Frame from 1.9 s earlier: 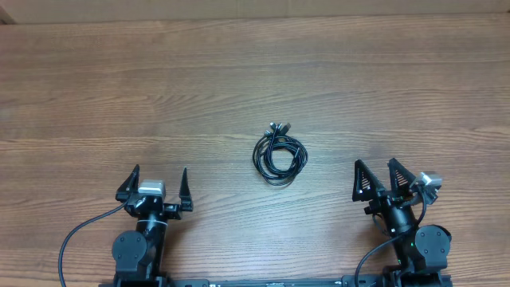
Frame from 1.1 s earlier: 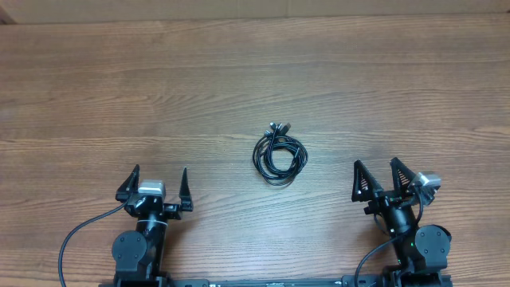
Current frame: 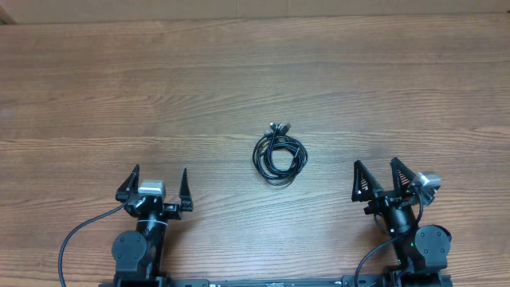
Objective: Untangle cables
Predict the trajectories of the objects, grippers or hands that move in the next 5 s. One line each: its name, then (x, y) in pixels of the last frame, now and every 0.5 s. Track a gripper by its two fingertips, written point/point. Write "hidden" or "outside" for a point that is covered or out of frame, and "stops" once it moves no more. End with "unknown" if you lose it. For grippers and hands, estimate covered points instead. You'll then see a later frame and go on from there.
black cable: (280, 155) (280, 155) (280, 155) (280, 155) (280, 155) (280, 155) (281, 155) (284, 133) (302, 124) (286, 128) (273, 132)
black cable: (280, 155) (280, 155) (280, 155) (280, 155) (280, 155) (280, 155) (281, 155) (284, 133) (302, 124) (280, 127) (262, 131)
black cable: (280, 155) (280, 155) (280, 155) (280, 155) (280, 155) (280, 155) (281, 155) (284, 133) (302, 124) (280, 127) (262, 131)
robot's left gripper: (141, 167)/(184, 170) (141, 167)/(184, 169) (140, 171)/(182, 168) (156, 136)/(196, 136) (160, 138)/(199, 138) (187, 134)/(224, 135) (236, 140)/(268, 148) (265, 131)/(265, 132) (288, 111)/(288, 111) (257, 126)/(257, 126) (222, 119)/(223, 119)
robot's right gripper: (359, 162)/(392, 159) (359, 162)/(392, 160) (359, 162)/(392, 159) (360, 163)/(393, 165) (360, 148)/(397, 156) (356, 130)/(393, 139) (353, 129)/(390, 138) (344, 129)/(374, 135) (312, 136)/(328, 138) (327, 136)/(327, 136) (295, 121)/(318, 124)

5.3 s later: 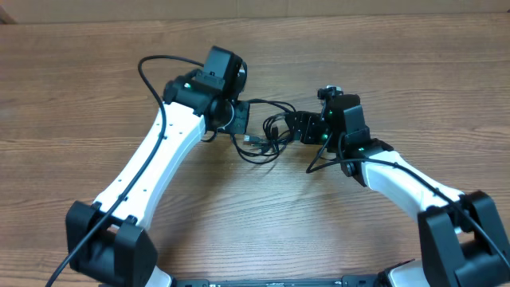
black cable: (276, 132) (258, 125) (269, 123) (267, 116) (266, 118) (231, 129) (221, 131) (226, 131) (231, 131) (236, 131) (267, 121)
black cable: (265, 132) (255, 126) (264, 130) (263, 131) (263, 138) (226, 137) (217, 136) (221, 136) (226, 136) (230, 136) (255, 141)
black cable: (265, 132) (255, 128) (264, 131) (264, 144) (266, 161) (239, 151) (233, 148) (236, 149) (240, 149) (244, 150) (269, 156)
robot's left gripper: (236, 121)/(236, 121) (241, 113)/(241, 113) (263, 109)/(263, 109) (237, 116)/(237, 116) (254, 116)/(254, 116) (183, 109)/(202, 100) (222, 97)/(233, 93) (208, 120)/(228, 119) (204, 125)/(225, 125) (218, 126)/(218, 126) (257, 108)/(257, 108)
robot's right gripper: (289, 118)/(311, 120) (277, 125)/(295, 125) (279, 124)/(303, 122) (294, 127)/(294, 127) (290, 137)/(302, 137) (314, 144)/(328, 146) (313, 146)/(329, 148) (314, 147)/(330, 150) (313, 147)/(330, 150) (312, 146)/(328, 148) (291, 123)/(305, 123)

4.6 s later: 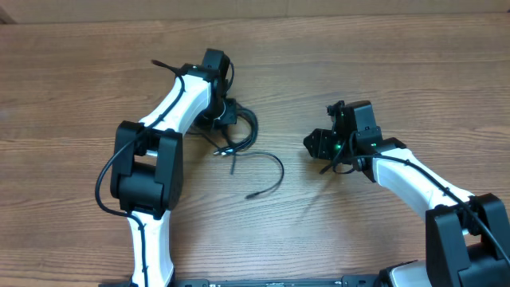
black cable: (237, 131) (274, 118) (266, 121) (269, 123) (273, 124) (276, 129) (280, 133) (289, 124) (288, 118) (284, 126) (284, 132)
black cable: (231, 136) (261, 142) (255, 142) (256, 143) (257, 145) (260, 149) (262, 152) (273, 138) (264, 128) (248, 142) (243, 151)
black cable: (245, 150) (276, 158) (269, 155) (270, 157) (271, 159) (272, 158) (273, 158) (281, 156) (278, 155) (269, 158) (267, 159)
robot's left gripper: (223, 126)/(224, 126) (261, 111)/(261, 111) (245, 114)/(245, 114) (243, 113)/(243, 113) (255, 118)/(255, 118) (256, 133)/(256, 133) (243, 123)/(243, 123) (268, 88)/(268, 88) (204, 67)/(204, 67) (171, 79)/(194, 71) (230, 120)/(255, 117)
robot's right gripper: (307, 143)/(322, 144) (285, 125)/(298, 124) (294, 136)/(310, 136) (284, 121)/(300, 120) (286, 126)/(287, 126) (314, 131)/(316, 131) (305, 119)/(324, 121) (309, 122)/(326, 122) (340, 120)/(340, 120) (315, 124)/(338, 128) (314, 127)/(340, 132)

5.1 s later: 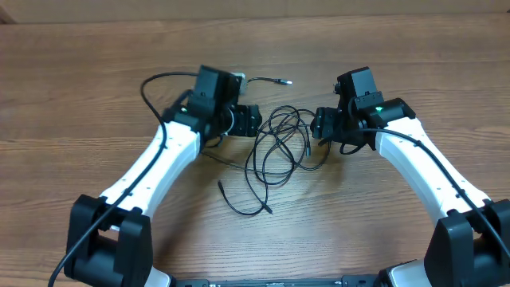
black cable: (284, 132) (284, 132) (284, 132) (278, 123) (268, 117) (249, 114) (243, 111) (267, 110) (311, 99) (386, 84) (418, 86)
black cable: (243, 151) (243, 151) (243, 151) (252, 145) (247, 142) (224, 139) (218, 132) (239, 125) (271, 104) (229, 103) (219, 118)
black cable: (267, 159) (267, 159) (267, 159) (269, 139) (256, 118) (231, 99) (228, 89) (232, 84) (223, 76) (215, 84) (223, 110)
robot's left gripper: (235, 118)/(261, 120) (243, 121)/(268, 131) (257, 121)/(273, 128) (267, 96)/(267, 96) (248, 48)/(248, 48) (196, 17)/(196, 17) outside (223, 3)/(223, 3) (139, 29)/(139, 29) (81, 37)/(81, 37) (85, 37)/(85, 37)
robot's right gripper: (314, 128)/(340, 132) (315, 129)/(340, 134) (315, 129)/(340, 134) (313, 126)/(340, 131) (310, 125)/(337, 130) (299, 122)/(327, 123) (267, 134)/(293, 128) (295, 127)/(295, 127) (387, 89)/(387, 89) (477, 62)/(477, 62) (486, 62)/(486, 62)

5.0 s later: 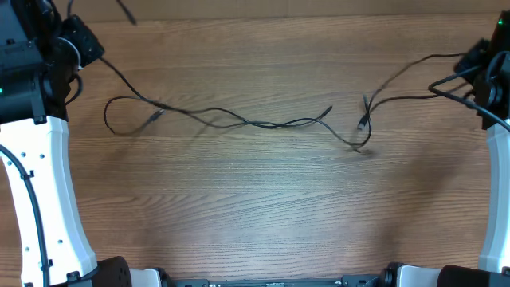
black cable: (418, 86) (412, 74) (441, 92) (472, 134) (453, 126) (430, 113) stops
black cable: (219, 118) (240, 130) (250, 133) (252, 132) (246, 132) (241, 132) (242, 133) (243, 134) (244, 130) (245, 113) (252, 107)
black cable: (223, 110) (251, 121) (269, 128) (271, 128) (268, 131) (265, 134) (265, 134) (265, 134) (269, 126) (288, 87) (296, 59)
robot's left gripper: (85, 37)/(85, 37) (181, 49)/(182, 49) (228, 81)/(228, 81) (235, 72)/(235, 72) (215, 30)/(230, 30) (212, 89)/(231, 87) (235, 112)/(254, 112) (242, 155)/(259, 161) (253, 152)/(253, 152) (288, 23)/(288, 23) outside
robot's right gripper: (486, 62)/(486, 62) (462, 52)/(462, 52) outside outside (483, 91)/(488, 96) (446, 87)/(466, 101) (435, 85)/(458, 100) (435, 85)/(458, 100) (434, 85)/(455, 99) (424, 83)/(444, 96) (375, 75)/(397, 81)

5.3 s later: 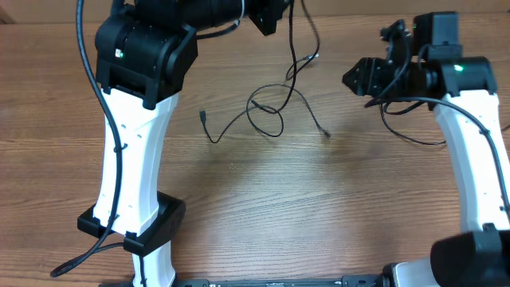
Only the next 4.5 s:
black cable: (430, 113) (430, 113) (430, 113) (430, 113) (430, 113) (432, 113) (440, 113) stops
black cable: (261, 114) (263, 116) (261, 116) (268, 117) (311, 112) (390, 90) (453, 70) (445, 83) (438, 96) (432, 107)
black cable: (291, 52) (267, 56) (261, 57) (253, 57) (226, 51) (185, 41) (241, 78) (260, 103) (278, 128) (294, 147)
robot's left gripper: outside outside outside outside outside outside (228, 23)/(228, 23) (253, 37)/(253, 37) (296, 62)/(296, 63) (245, 50)/(270, 57)
robot's right gripper: (345, 81)/(366, 84) (311, 102)/(331, 101) (270, 121)/(287, 112) (270, 117)/(270, 117) (369, 110)/(369, 110) (462, 36)/(462, 36) outside outside (473, 48)/(496, 64) (450, 48)/(476, 64)

